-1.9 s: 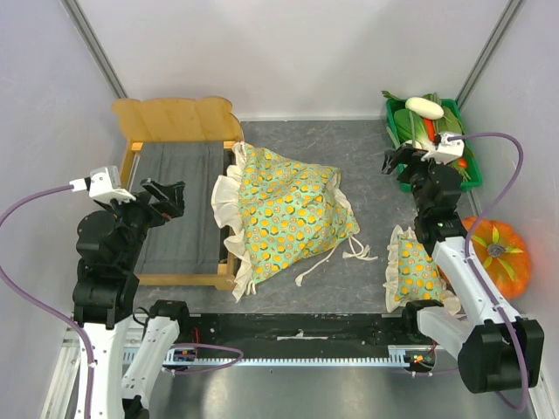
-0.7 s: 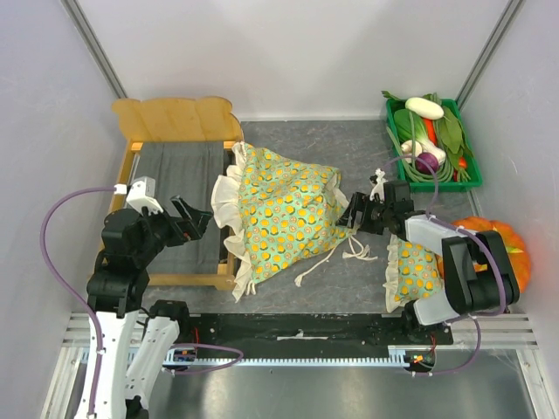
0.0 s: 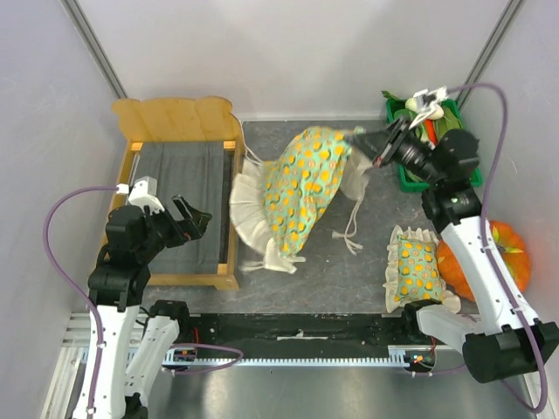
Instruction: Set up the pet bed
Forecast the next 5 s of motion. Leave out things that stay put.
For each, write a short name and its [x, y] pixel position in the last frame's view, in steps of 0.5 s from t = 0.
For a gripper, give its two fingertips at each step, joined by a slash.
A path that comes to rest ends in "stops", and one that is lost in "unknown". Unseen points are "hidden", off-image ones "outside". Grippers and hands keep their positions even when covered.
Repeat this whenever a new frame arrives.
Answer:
large lemon-print ruffled cushion: [295, 194] [320, 182] [303, 169] [300, 166] [285, 133] [204, 131] [183, 194] [174, 234] [173, 242] [183, 242] [202, 244]
wooden pet bed frame: [175, 196] [175, 196] [175, 196] [175, 196] [175, 196] [175, 196] [175, 196] [175, 196] [175, 196] [186, 198] [209, 201]
robot's left gripper: [183, 222]/[209, 214] [219, 216]/[233, 204] [250, 217]/[269, 220] [263, 221]/[287, 233] [229, 154]/[229, 154] [129, 87]/[129, 87] [120, 214]/[150, 204] [77, 245]/[111, 223] [117, 232]/[152, 216] [128, 233]/[161, 219] [136, 232]/[169, 220]
robot's right gripper: [346, 138]/[346, 138] [316, 109]/[316, 109] [307, 104]/[307, 104] [307, 105]/[307, 105] [291, 65]/[291, 65] [192, 92]/[192, 92] [205, 262]/[208, 258] [234, 245]/[233, 221] [225, 179]/[245, 175] [228, 167]/[245, 167] [253, 166]/[253, 166]

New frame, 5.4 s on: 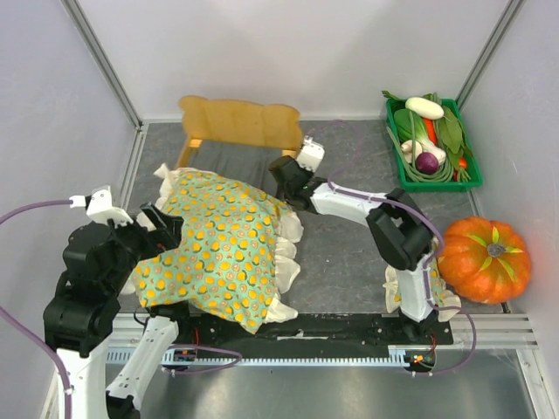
large lemon-print ruffled cushion: [216, 244] [236, 227] [236, 227] [236, 227] [236, 227] [231, 225] [229, 224] [238, 231] [238, 231] [238, 230] [254, 220]
wooden pet bed frame: [225, 203] [266, 192] [266, 192] [266, 192] [266, 192] [274, 196] [284, 201] [297, 212] stops
robot's left gripper: [149, 226]/[181, 217] [168, 224]/[198, 217] [168, 227]/[198, 220] [166, 231]/[195, 225] [161, 233]/[191, 226] [161, 233]/[191, 226] [162, 231]/[193, 224] [165, 228]/[196, 221] [161, 245]/[192, 235] [187, 263]/[209, 253] [210, 234]/[210, 234]
robot's right gripper: [295, 177]/[295, 177] [316, 193]/[332, 208] [334, 151]/[366, 152] [326, 109]/[353, 92] [318, 117]/[339, 97] [328, 117]/[332, 114] [359, 153]/[359, 153] [373, 162]/[384, 159] [299, 187]/[316, 176] [292, 222]/[304, 219] [301, 186]/[301, 186]

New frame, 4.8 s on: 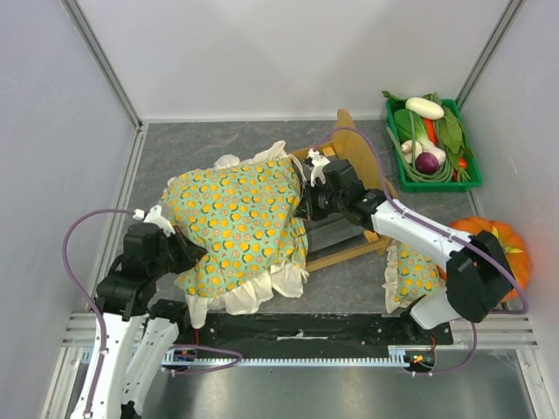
large lemon-print ruffled cushion: [238, 229] [275, 210] [277, 221] [278, 223] [279, 224] [278, 227] [278, 226] [278, 225] [278, 225] [278, 225] [278, 213]
robot's left gripper: [205, 250]/[205, 250] [221, 216]/[221, 216] [221, 245]/[237, 238] [197, 225]/[221, 215] [193, 220]/[219, 210] [177, 217]/[205, 206] [175, 225]/[204, 215] [185, 235]/[212, 226] [191, 240]/[216, 232] [183, 244]/[210, 233] [185, 241]/[211, 230]
robot's right gripper: [294, 214]/[294, 214] [330, 154]/[330, 154] [339, 193]/[356, 186] [292, 196]/[306, 186] [283, 250]/[297, 241] [257, 226]/[269, 217] [236, 224]/[250, 214] [280, 214]/[299, 201] [296, 228]/[316, 215] [273, 307]/[286, 289] [264, 280]/[280, 266]

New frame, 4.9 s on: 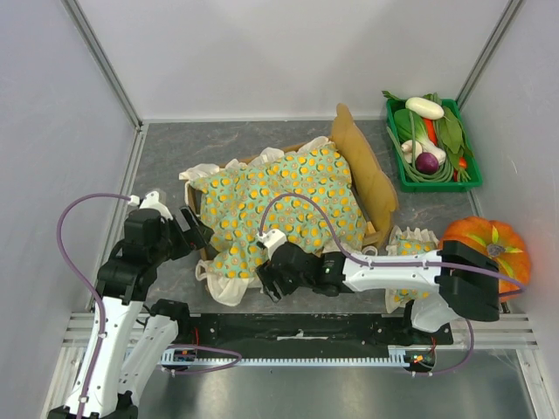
large lemon-print ruffled cushion: [278, 216] [277, 194] [276, 183] [276, 182] [281, 179] stops
wooden pet bed frame: [295, 205] [293, 186] [292, 176] stops
robot's left gripper: [184, 242]/[211, 230] [182, 237]/[209, 225] [164, 231]/[191, 218] [170, 230]/[196, 218] [196, 217]/[217, 213] [218, 222]/[232, 220] [228, 226]/[229, 225] [227, 213]/[227, 213] [234, 221]/[234, 221] [225, 244]/[238, 242] [226, 216]/[238, 213]
robot's right gripper: [266, 289]/[282, 274] [257, 257]/[274, 242] [223, 248]/[239, 228] [241, 227]/[241, 227] [264, 198]/[264, 198] [268, 196]/[268, 196] [268, 196]/[268, 196] [267, 197]/[267, 197] [267, 196]/[267, 196] [266, 197]/[266, 197] [270, 199]/[270, 199]

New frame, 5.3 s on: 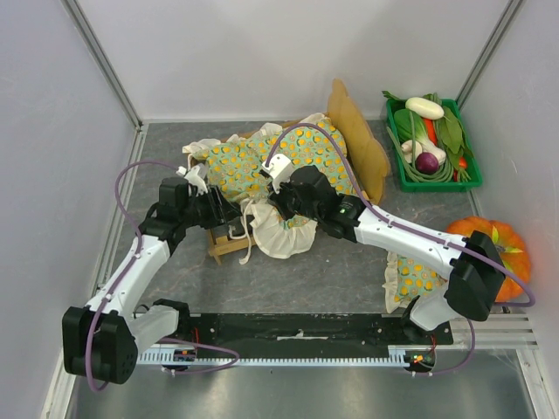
robot's left gripper: [230, 216]/[240, 213] [246, 220]/[248, 220] [244, 203]/[244, 203] [242, 210]/[242, 210] [240, 207]/[240, 207] [239, 210]/[239, 210] [230, 199]/[230, 199] [235, 226]/[235, 226] [215, 235]/[232, 230] [191, 237]/[214, 227] [195, 241]/[218, 231]
robot's right gripper: [270, 199]/[270, 199] [270, 199]/[270, 199] [270, 199]/[270, 199] [270, 199]/[270, 199] [270, 199]/[270, 199] [270, 199]/[270, 199] [268, 201]/[268, 201] [265, 205]/[265, 205] [254, 218]/[254, 218] [233, 221]/[233, 221] [236, 237]/[246, 220]

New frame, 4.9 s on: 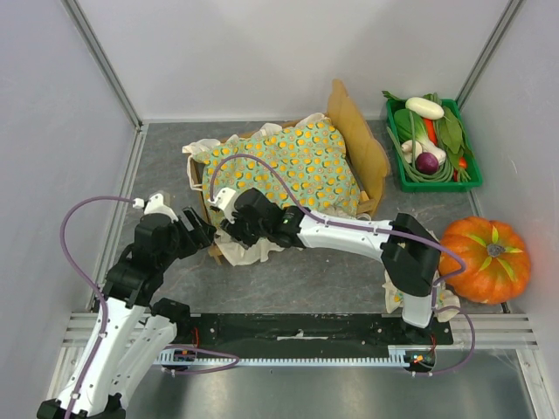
large lemon-print ruffled cushion: [275, 184] [275, 184] [275, 181] [275, 167] [275, 162] stops
wooden pet bed frame: [292, 176] [292, 176] [293, 173] [294, 159] [294, 155] stops
robot's left gripper: [191, 238]/[214, 228] [200, 242]/[222, 232] [213, 236]/[225, 230] [213, 215]/[217, 214] [211, 216]/[226, 210] [201, 219]/[223, 210] [196, 222]/[219, 213] [196, 224]/[219, 215] [196, 226]/[219, 217] [197, 229]/[219, 219] [198, 232]/[220, 222]
robot's right gripper: [234, 237]/[240, 228] [263, 236]/[274, 221] [287, 243]/[291, 239] [269, 222]/[276, 217] [248, 263]/[261, 250] [234, 258]/[253, 250] [225, 226]/[244, 225] [230, 222]/[235, 222] [242, 235]/[242, 235] [237, 258]/[246, 252] [241, 241]/[256, 233]

